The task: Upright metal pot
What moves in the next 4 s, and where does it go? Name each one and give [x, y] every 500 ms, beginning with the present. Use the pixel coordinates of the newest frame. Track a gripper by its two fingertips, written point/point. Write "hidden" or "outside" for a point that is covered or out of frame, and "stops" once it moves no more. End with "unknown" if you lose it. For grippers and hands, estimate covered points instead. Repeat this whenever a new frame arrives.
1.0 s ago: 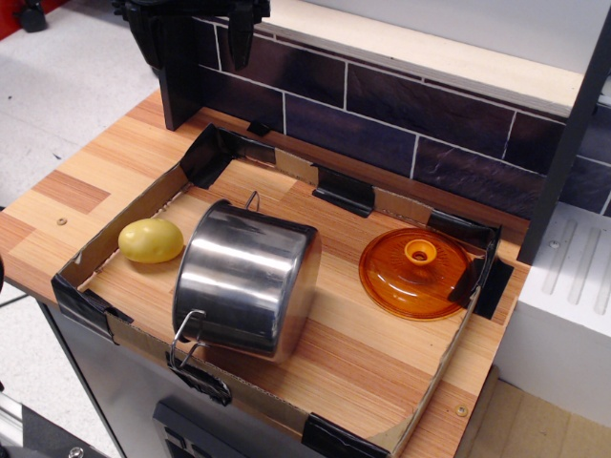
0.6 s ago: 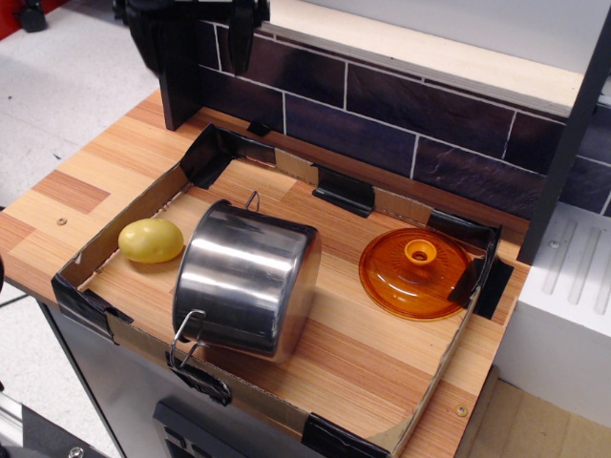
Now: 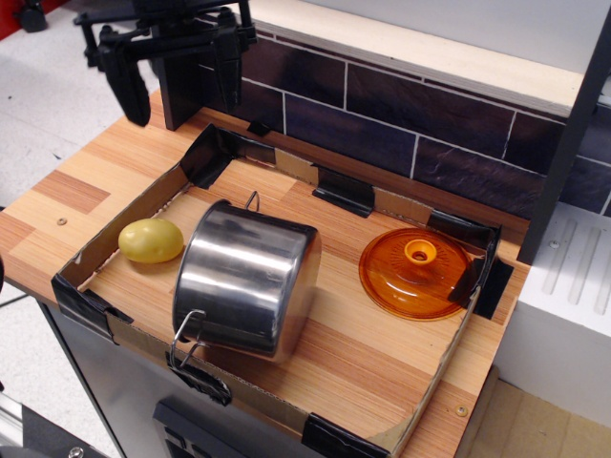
metal pot: [246, 281] [246, 281] [246, 281] [242, 291] [237, 300] [226, 287] [241, 290] [256, 292] [264, 294]
black robot gripper: [140, 124]/[232, 111] [154, 164]/[241, 143] [179, 207]/[265, 185] [209, 233]/[294, 230] [230, 239]/[287, 243] [231, 228]/[286, 235] [252, 244]/[314, 251] [273, 259]/[342, 268] [297, 260]/[376, 264]

